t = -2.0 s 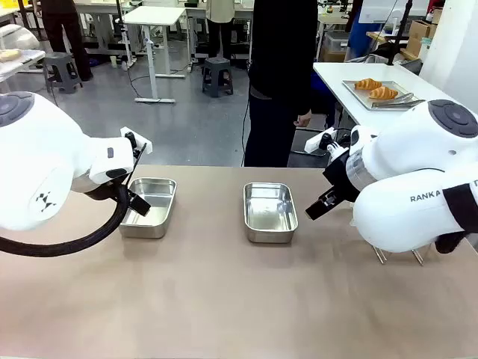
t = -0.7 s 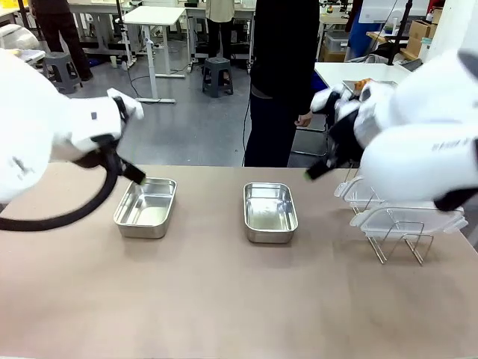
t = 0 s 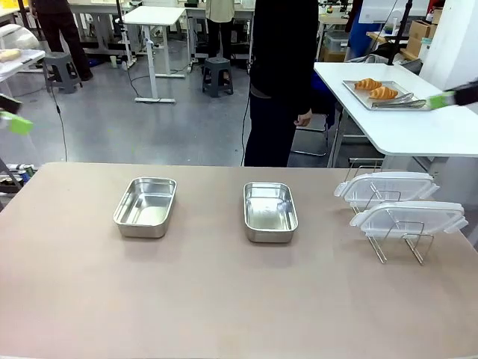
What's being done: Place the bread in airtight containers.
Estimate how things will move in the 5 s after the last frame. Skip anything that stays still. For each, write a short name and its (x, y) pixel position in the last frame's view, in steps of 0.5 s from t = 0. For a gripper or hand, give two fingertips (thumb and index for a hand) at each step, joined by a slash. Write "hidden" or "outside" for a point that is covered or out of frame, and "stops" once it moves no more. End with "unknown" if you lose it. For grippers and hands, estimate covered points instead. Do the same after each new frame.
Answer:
metal baking tray: (385, 95) (385, 95) (385, 95) (385, 95) (385, 95) (385, 95) (385, 95) (385, 95) (385, 94) (371, 83) (335, 80)
golden croissant: (383, 93) (383, 93) (383, 93) (383, 93) (383, 93) (383, 93) (383, 93) (383, 93) (383, 92) (368, 80) (326, 74)
golden croissant: (368, 85) (368, 85) (368, 85) (368, 85) (368, 85) (368, 85) (368, 85) (368, 85) (368, 82) (357, 71) (338, 69)
metal tongs: (400, 102) (400, 102) (400, 102) (400, 102) (400, 102) (400, 102) (400, 102) (400, 102) (399, 101) (381, 90) (317, 82)
human hand on the left: (305, 123)/(295, 123) (304, 123)/(294, 123) (303, 124)/(294, 124) (303, 124)/(293, 124) (303, 124)/(293, 124) (304, 124)/(294, 124) (306, 124)/(296, 124) (368, 101)/(363, 107) (396, 102)/(392, 111) (371, 94)/(368, 102) (304, 85)/(301, 92)
robot's left gripper: (16, 126)/(12, 107) outside outside outside stops
robot's right gripper: (451, 99)/(438, 104) outside outside outside stops

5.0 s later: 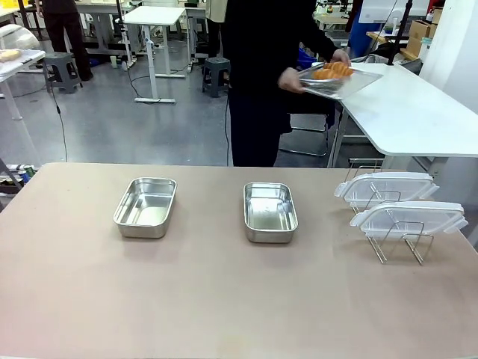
metal baking tray: (335, 80) (285, 87) (229, 102) (216, 101) (219, 102) (227, 100) (223, 94) (216, 94) stops
golden croissant: (326, 74) (275, 82) (223, 95) (212, 93) (215, 94) (222, 92) (218, 87) (211, 87) stops
golden croissant: (338, 69) (306, 80) (267, 96) (260, 93) (262, 92) (269, 92) (263, 87) (256, 86) stops
metal tongs: (317, 82) (248, 84) (179, 91) (159, 92) (161, 95) (171, 90) (168, 85) (163, 86) stops
human hand on the left: (304, 85)/(301, 92) (232, 78)/(231, 89) (170, 87)/(163, 95) (153, 86)/(145, 94) (156, 89)/(147, 96) (166, 85)/(159, 92) (162, 81)/(155, 87) (155, 83)/(147, 89) (156, 83)/(148, 89) (154, 81)/(146, 87) (153, 81)/(145, 86)
human hand on the right: (346, 63)/(350, 68) (321, 77)/(326, 83) (291, 91)/(294, 101) (291, 87)/(291, 99) (291, 85)/(294, 97) (296, 91)/(300, 102) (289, 88)/(293, 99) (282, 86)/(286, 95) stops
robot's left gripper: outside outside outside outside outside outside (44, 95)/(31, 87) (87, 117)/(56, 117) (100, 129)/(66, 131) (108, 143)/(74, 144) (131, 175)/(98, 172)
robot's right gripper: outside outside outside outside outside outside (398, 99)/(386, 105) (344, 157)/(315, 165) (337, 169)/(308, 175) (331, 178)/(299, 184) (311, 195)/(277, 200)

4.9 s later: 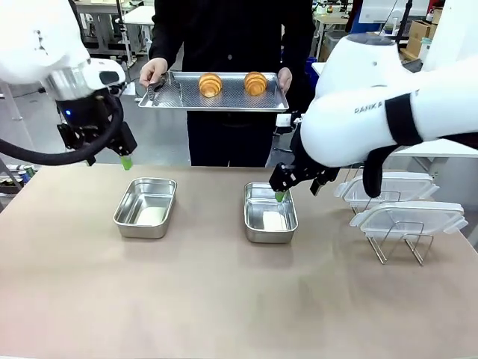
stainless steel container: (146, 208) (146, 208) (146, 208) (146, 208) (146, 208) (146, 209) (146, 208) (141, 177) (139, 156) stops
stainless steel container: (270, 212) (270, 212) (270, 212) (270, 212) (270, 213) (272, 214) (273, 214) (292, 181) (310, 162) (313, 165) (314, 166)
human hand on the left: (153, 81)/(145, 86) (155, 80)/(146, 85) (155, 82)/(148, 88) (155, 82)/(147, 88) (155, 82)/(147, 88) (155, 81)/(147, 87) (154, 80)/(147, 86) (153, 78)/(146, 83) (153, 76)/(145, 82) (152, 77)/(143, 83) (171, 73)/(146, 80)
robot's left gripper: (129, 169)/(95, 166) (138, 192)/(105, 188) (143, 208)/(110, 205) (137, 212)/(107, 209) (134, 212)/(113, 210) (127, 212)/(122, 212) (127, 211)/(124, 211) (121, 181)/(118, 181) (119, 156)/(115, 156) stops
robot's right gripper: (312, 195)/(278, 200) (313, 201)/(280, 204) (312, 214)/(279, 217) (309, 214)/(277, 216) (305, 216)/(283, 217) (296, 216)/(291, 216) (296, 215)/(292, 215) (311, 186)/(307, 186) (338, 165)/(334, 165) (339, 169)/(335, 169) (339, 169)/(335, 169)

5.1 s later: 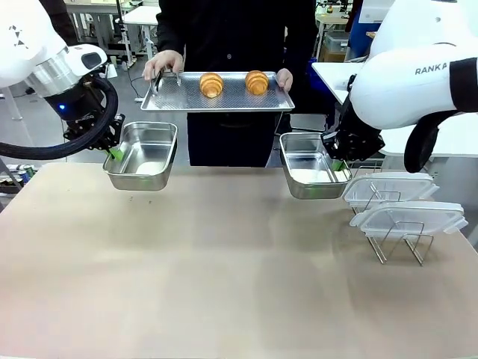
stainless steel container: (141, 156) (141, 156) (141, 156) (141, 156) (141, 156) (141, 156) (141, 156) (142, 185) (145, 204) (151, 213) (152, 215)
metal baking tray: (218, 92) (216, 100) (219, 97) (223, 95) (226, 92) (226, 96) (213, 93) (196, 96) (191, 98) (192, 85) (209, 87)
golden croissant: (211, 85) (209, 93) (188, 114) (168, 135) (147, 156) (148, 158) (148, 158) (148, 186) (151, 206) (156, 215) (158, 216)
golden croissant: (257, 83) (255, 90) (256, 87) (258, 84) (260, 81) (260, 84) (248, 83) (233, 87) (229, 89) (230, 76) (246, 76)
metal tongs: (166, 77) (203, 72) (185, 90) (166, 108) (148, 126) (165, 80) (161, 87) (152, 89) (151, 91) (150, 79) (194, 59)
human hand on the left: (176, 72)/(147, 79) (205, 62)/(189, 73) (190, 77)/(173, 87) (176, 92)/(156, 100) (162, 108)/(140, 113) (171, 74)/(150, 82) (172, 82)/(152, 90) (161, 83)/(140, 88) (157, 85)/(137, 89) (155, 73)/(134, 79) (189, 55)/(178, 69)
human hand on the right: (282, 85)/(286, 92) (279, 91)/(285, 96) (280, 88)/(286, 93) (281, 85)/(287, 90) (282, 82)/(288, 87) (283, 85)/(288, 91) (270, 85)/(275, 93) (255, 89)/(260, 95) (252, 92)/(257, 97) (255, 80)/(259, 86) (271, 78)/(276, 84)
robot's left gripper: (120, 158)/(117, 158) (120, 157)/(117, 158) (120, 157)/(117, 158) (120, 157)/(117, 158) (120, 158)/(117, 158) (120, 158)/(117, 158) (120, 158)/(117, 158) (121, 182)/(117, 183) (127, 209)/(123, 210) (133, 218)/(129, 219) (134, 220)/(129, 221)

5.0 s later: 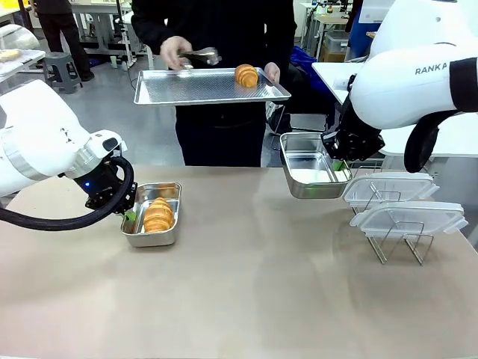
stainless steel container: (314, 166) (314, 166) (314, 166) (314, 166) (314, 166) (314, 166) (314, 166) (308, 175) (296, 189) (283, 202) (278, 212)
metal baking tray: (209, 87) (214, 100) (226, 99) (236, 96) (239, 96) (230, 99) (201, 98) (193, 94) (229, 87) (287, 78) (335, 70)
golden croissant: (246, 76) (250, 85) (261, 79) (300, 143) (308, 166) (305, 168) (305, 168) (300, 177) (288, 191) (275, 205) (270, 215)
metal tongs: (194, 59) (235, 68) (243, 65) (284, 116) (283, 129) (205, 82) (161, 90) (147, 90) (191, 84) (260, 79) (336, 75)
human hand on the left: (189, 55)/(178, 69) (222, 56)/(213, 70) (228, 53)/(221, 67) (272, 90)/(259, 105) (274, 102)/(260, 118) (198, 76)/(182, 88) (163, 82)/(144, 91) (153, 81)/(132, 87) (187, 78)/(171, 85) (238, 76)/(233, 87) (318, 79)/(313, 88)
human hand on the right: (271, 78)/(276, 84) (274, 86)/(279, 92) (283, 87)/(288, 94) (293, 85)/(297, 91) (294, 85)/(298, 92) (287, 87)/(291, 93) (261, 89)/(265, 95) (255, 86)/(259, 92) (277, 75)/(284, 80) (310, 60)/(320, 63) (323, 48)/(335, 51)
robot's left gripper: (134, 220)/(129, 221) (133, 208)/(117, 211) (90, 135)/(67, 141) (31, 123)/(32, 122) (21, 129)/(26, 122) stops
robot's right gripper: (340, 169)/(335, 169) (340, 169)/(335, 169) (340, 169)/(335, 169) (340, 169)/(335, 169) (340, 169)/(335, 169) (340, 169)/(335, 169) (340, 169)/(335, 169) (339, 171)/(335, 171) (316, 201)/(312, 200) (304, 208)/(300, 207) (301, 216)/(297, 216)

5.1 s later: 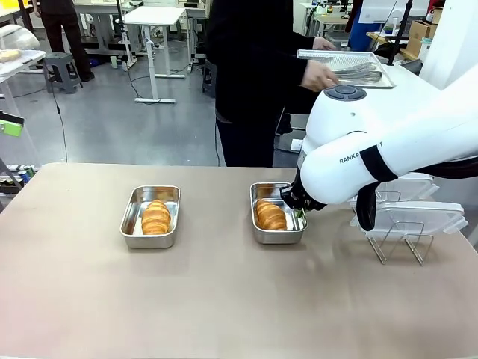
metal baking tray: (344, 69) (366, 61) (375, 71) (383, 91) (385, 95) stops
metal tongs: (352, 74) (387, 65) (392, 76) (397, 98) stops
human hand on the left: (338, 80)/(331, 88) (382, 73)/(375, 80) (385, 79)/(379, 85) (395, 100)/(390, 109) (398, 105)/(393, 113) (364, 110)/(355, 119) (317, 117)/(303, 124) (308, 122)/(297, 121) (313, 124)/(304, 127) (309, 126)/(298, 127) (306, 132)/(295, 132)
human hand on the right: (323, 46)/(335, 49) (333, 43)/(340, 46) (356, 53)/(361, 58) outside outside outside outside outside outside (314, 94)/(314, 101) outside
robot's right gripper: (301, 217)/(297, 216) (309, 216)/(296, 215) (317, 186)/(290, 183) (321, 134)/(291, 130) (366, 134)/(358, 140) (392, 144)/(399, 161) (394, 151)/(404, 169) (395, 151)/(404, 169) (395, 151)/(404, 169) (396, 169)/(411, 196) (414, 184)/(431, 218)

